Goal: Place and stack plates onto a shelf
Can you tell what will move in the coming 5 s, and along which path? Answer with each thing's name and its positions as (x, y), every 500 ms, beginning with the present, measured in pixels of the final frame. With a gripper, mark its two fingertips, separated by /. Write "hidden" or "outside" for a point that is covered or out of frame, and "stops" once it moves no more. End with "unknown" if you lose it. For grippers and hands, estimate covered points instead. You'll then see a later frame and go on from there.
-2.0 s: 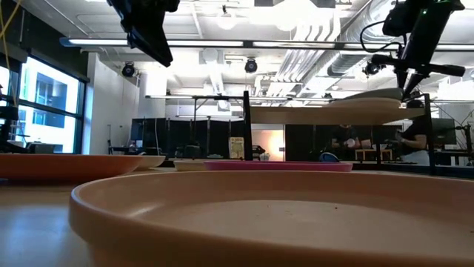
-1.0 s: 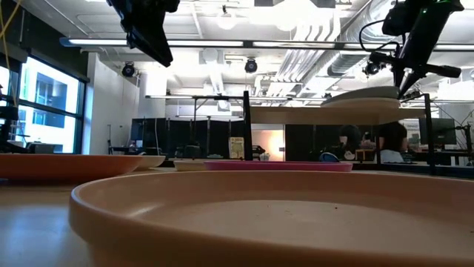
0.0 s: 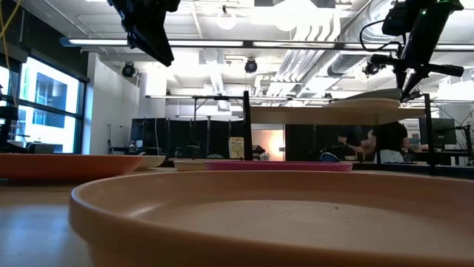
robot's right gripper: (397, 100)/(397, 100) (399, 100)/(399, 100) (395, 99)/(395, 99) (395, 99)/(395, 99) (390, 98)/(398, 100) (386, 97)/(399, 100) (387, 98)/(400, 101) (383, 96)/(395, 100) stops

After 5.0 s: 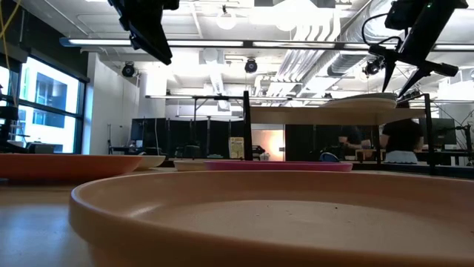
robot's left gripper: (170, 63)/(171, 59) (170, 63)/(171, 59) (171, 64)/(172, 60) (170, 78)/(171, 73) (153, 86)/(153, 81) (125, 88)/(122, 83) (115, 86)/(111, 81) (112, 85)/(113, 79) (120, 77)/(125, 69) (140, 65)/(146, 54) (144, 65)/(149, 54)
robot's right gripper: (383, 92)/(395, 97) (382, 90)/(394, 94) (372, 66)/(382, 73) (351, 44)/(360, 54) (324, 41)/(334, 54) (306, 34)/(318, 52) (329, 59)/(347, 81) (350, 112)/(370, 135) (380, 153)/(394, 171) (388, 177)/(404, 194) (396, 190)/(414, 207)

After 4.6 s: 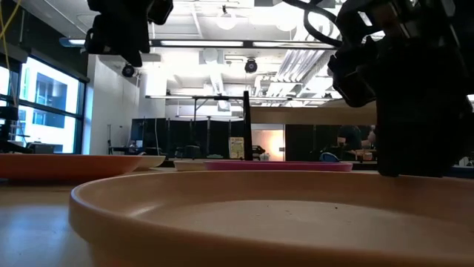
peach plate: (290, 222) (302, 222) (313, 218) (326, 176) (358, 43) (371, 24) (360, 41) (359, 54) (360, 60) (357, 63) (355, 71)
robot's left gripper: (140, 65)/(146, 54) (144, 66)/(150, 55) (146, 67)/(152, 56) (146, 67)/(151, 56) (146, 66)/(152, 56) (149, 66)/(154, 56) (156, 71)/(160, 62) (165, 77)/(166, 70) (173, 86)/(175, 84) stops
robot's right gripper: (388, 177)/(404, 194) (397, 190)/(415, 207) (406, 200)/(407, 201) (405, 164)/(405, 164) (417, 90)/(417, 90) (407, 52)/(407, 52) (400, 57)/(400, 57) (398, 61)/(398, 61) (399, 65)/(399, 65) (392, 63)/(392, 63) (391, 65)/(391, 65)

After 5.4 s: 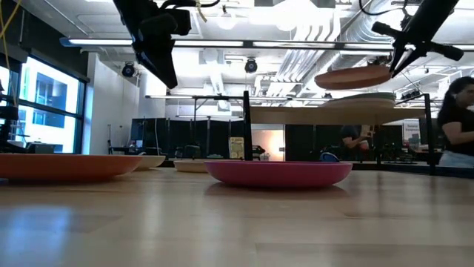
peach plate: (353, 78) (358, 85) (355, 90) (357, 94) (355, 95) (355, 96) stops
robot's left gripper: (174, 88)/(176, 86) (174, 88)/(176, 86) (174, 88)/(176, 86) (174, 88)/(176, 86) (174, 88)/(176, 86) (174, 88)/(176, 86) (174, 88)/(176, 86) (174, 88)/(176, 86) (174, 88)/(176, 86) (186, 81)/(188, 79) (180, 93)/(181, 93)
robot's right gripper: (388, 77)/(388, 77) (394, 83)/(394, 83) (390, 87)/(390, 87) (387, 88)/(392, 90) (382, 86)/(392, 89) (383, 86)/(393, 89) (380, 92)/(390, 95) (382, 89)/(392, 92) (379, 88)/(386, 91) (379, 84)/(386, 87) (377, 61)/(382, 66)

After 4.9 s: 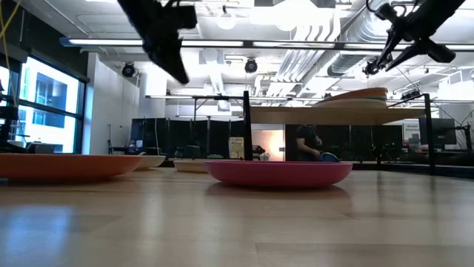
beige plate: (205, 165) (205, 165) (205, 165) (204, 165) (204, 165) (195, 165) (192, 156) (191, 140) (192, 113) (194, 77) (201, 51)
robot's left gripper: (185, 85)/(187, 84) (182, 114)/(180, 116) (186, 149)/(183, 153) (189, 165)/(186, 170) (190, 168)/(187, 173) (188, 172)/(188, 172) (193, 165)/(193, 165) (195, 143)/(195, 143) (175, 121)/(175, 121) (178, 72)/(178, 72) (182, 54)/(182, 54)
robot's right gripper: (377, 66)/(383, 70) (380, 57)/(386, 62) (384, 60)/(390, 65) (384, 60)/(390, 65) (384, 60)/(390, 65) (384, 60)/(390, 65) (384, 60)/(390, 65) (384, 61)/(390, 65) (379, 55)/(385, 61) (360, 37)/(364, 44) (342, 57)/(347, 64)

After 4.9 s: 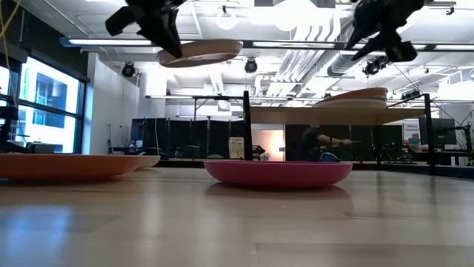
beige plate: (199, 53) (206, 42) (206, 43) (205, 55) (206, 64) (210, 67) (215, 71) (217, 71) (220, 66) (249, 47) (293, 37)
robot's left gripper: (182, 56)/(182, 56) (183, 47)/(183, 47) (172, 47)/(172, 47) (159, 49)/(159, 49) (154, 73)/(154, 73) (164, 78)/(163, 78) (174, 73)/(173, 73) (179, 71)/(177, 72) (188, 68)/(177, 73) (185, 32)/(178, 36) (170, 3)/(168, 4)
robot's right gripper: (346, 52)/(351, 59) (309, 61)/(314, 69) (283, 45)/(287, 54) (269, 38)/(273, 47) (265, 65)/(270, 73) (259, 77)/(265, 86) (259, 82)/(264, 89) (262, 87)/(262, 87) (261, 87)/(262, 87) (285, 69)/(286, 69) (326, 46)/(326, 46)

